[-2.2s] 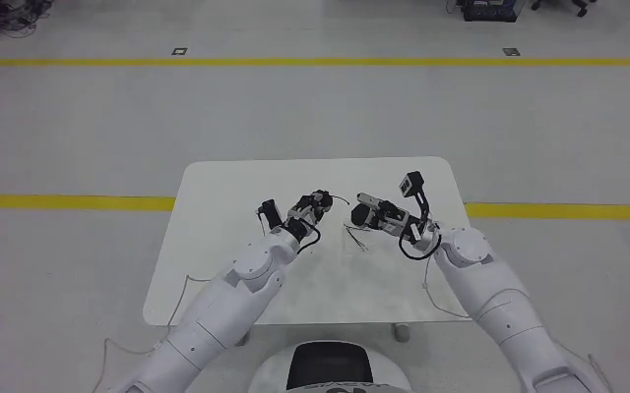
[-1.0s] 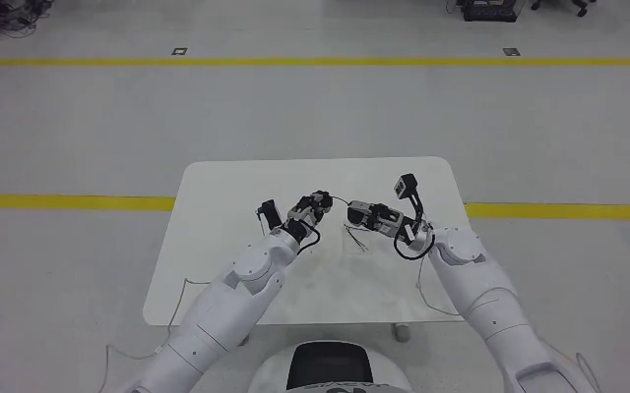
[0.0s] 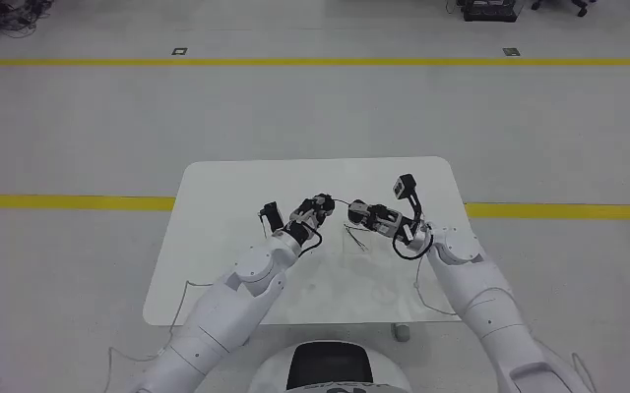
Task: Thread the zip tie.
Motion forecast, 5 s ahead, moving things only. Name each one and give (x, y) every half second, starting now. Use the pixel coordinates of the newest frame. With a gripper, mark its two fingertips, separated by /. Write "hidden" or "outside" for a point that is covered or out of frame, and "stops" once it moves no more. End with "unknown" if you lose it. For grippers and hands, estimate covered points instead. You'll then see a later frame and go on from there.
black zip tie: (338, 200) (349, 201) (354, 202) (360, 203) (362, 204) (362, 204) (359, 210) (355, 214) stops
robot's left gripper: (328, 196)/(327, 196) (328, 205)/(323, 186) (322, 218)/(316, 179) (327, 221)/(327, 184) (332, 225)/(329, 186) stops
robot's right gripper: (348, 206)/(348, 207) (357, 204)/(357, 204) (361, 205)/(361, 205) (367, 206)/(367, 206) (373, 207)/(373, 208) (373, 207)/(373, 208) (373, 208)/(373, 208) (358, 218)/(358, 218) stops

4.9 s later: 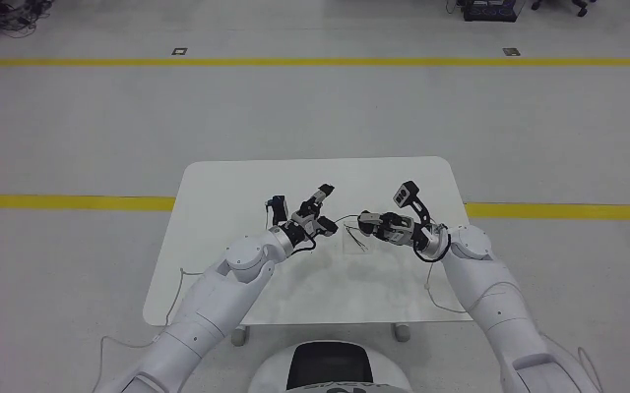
black zip tie: (351, 215) (351, 217) (353, 220) (355, 226) (357, 231) (356, 237) (357, 240) (358, 243) (357, 243) stops
robot's left gripper: (332, 225)/(329, 186) (332, 224)/(329, 186) (335, 236)/(340, 202) (342, 248)/(347, 214) (344, 249)/(351, 219) (348, 266)/(354, 233) (349, 267)/(357, 236) (352, 263)/(352, 229) (352, 264)/(353, 229) (354, 268)/(357, 234) (356, 261)/(358, 234)
robot's right gripper: (358, 218)/(358, 218) (357, 218)/(357, 218) (367, 222)/(367, 222) (365, 228)/(365, 228) (367, 232)/(367, 232) (368, 237)/(368, 237) (366, 240)/(366, 241) (367, 244)/(367, 244) (366, 245)/(366, 246) stops

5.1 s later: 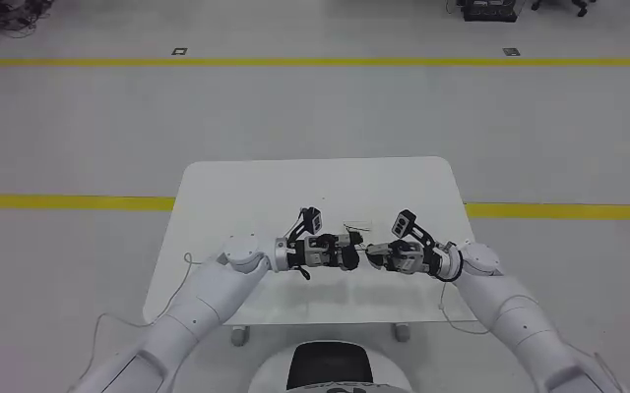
black zip tie: (353, 246) (351, 246) (350, 245) (349, 245) (349, 245) (349, 245) (347, 243) (345, 239) (340, 231) (338, 227) (338, 226)
robot's left gripper: (357, 259)/(359, 236) (359, 256)/(361, 240) (360, 253)/(361, 246) (361, 250)/(361, 249) (361, 251)/(361, 248) (361, 250)/(361, 249) (361, 249)/(361, 249) (360, 245)/(360, 245) (353, 234)/(353, 234) stops
robot's right gripper: (365, 251)/(365, 252) (365, 254)/(364, 255) (363, 253)/(363, 253) (361, 253)/(361, 254) (364, 253)/(363, 254) (362, 255)/(362, 256) (365, 251)/(364, 255) (388, 225)/(368, 265) (388, 225)/(368, 265) (388, 225)/(368, 265) (376, 218)/(378, 252)

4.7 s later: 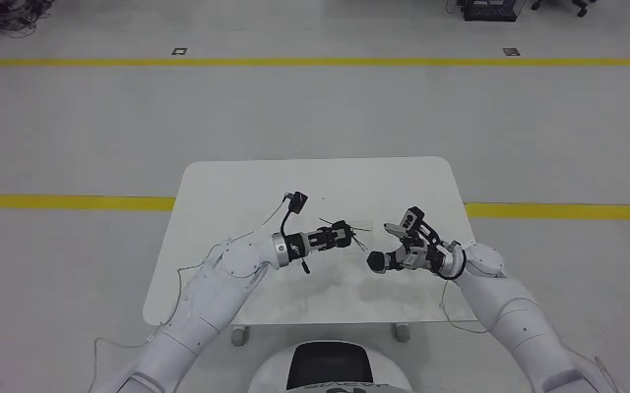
black zip tie: (338, 226) (338, 226) (338, 226) (338, 226) (334, 225) (324, 223) (316, 221) stops
robot's left gripper: (351, 231)/(352, 231) (351, 231)/(352, 231) (351, 231)/(352, 231) (351, 231)/(352, 231) (351, 231)/(352, 231) (344, 228)/(344, 228) (329, 224)/(329, 224) stops
robot's right gripper: (388, 224)/(368, 264) (368, 227)/(382, 254) (365, 214)/(393, 234) (357, 208)/(396, 220) (369, 219)/(410, 217) (371, 236)/(411, 225) (367, 240)/(404, 217) (356, 241)/(390, 215) (353, 244)/(384, 215) (352, 249)/(371, 226) (354, 245)/(364, 235)

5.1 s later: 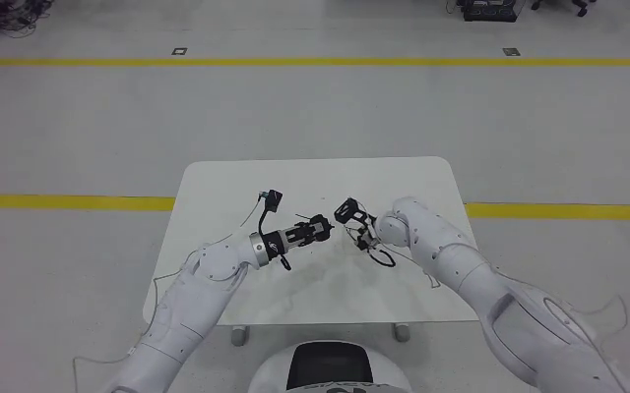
robot's right gripper: (354, 246)/(364, 236) (356, 249)/(365, 239) (357, 243)/(361, 240) (356, 245)/(360, 241) (359, 245)/(359, 244) (356, 246)/(361, 241) (356, 245)/(360, 241) (356, 247)/(361, 242) (360, 245)/(360, 245) (357, 240)/(357, 239) (356, 229)/(356, 229)

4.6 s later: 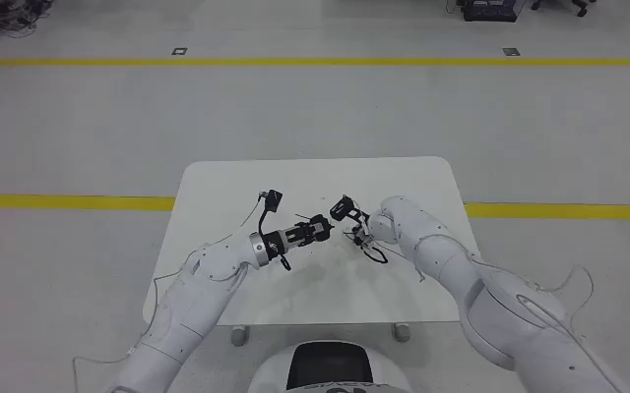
black zip tie: (315, 221) (315, 221) (315, 221) (315, 221) (315, 221) (315, 221) (315, 221) (324, 225) (329, 227) stops
black zip tie: (355, 239) (355, 230) (355, 221) (359, 213) (363, 209) (371, 217) (372, 222) (370, 220) (368, 219) stops
robot's left gripper: (329, 224)/(329, 224) (329, 224)/(329, 224) (329, 224)/(329, 224) (329, 224)/(329, 224) (329, 224)/(329, 224) (329, 224)/(329, 224) (329, 224)/(329, 224) (335, 225)/(335, 225) (343, 227)/(343, 227) stops
robot's right gripper: (355, 238)/(356, 238) (356, 227)/(356, 226) (356, 222)/(356, 222) (351, 210)/(351, 210) (365, 208)/(365, 208) (371, 218)/(372, 218) (373, 221)/(373, 221) (371, 219)/(371, 219) (370, 218)/(370, 218) (367, 219)/(367, 219) (365, 218)/(365, 218)

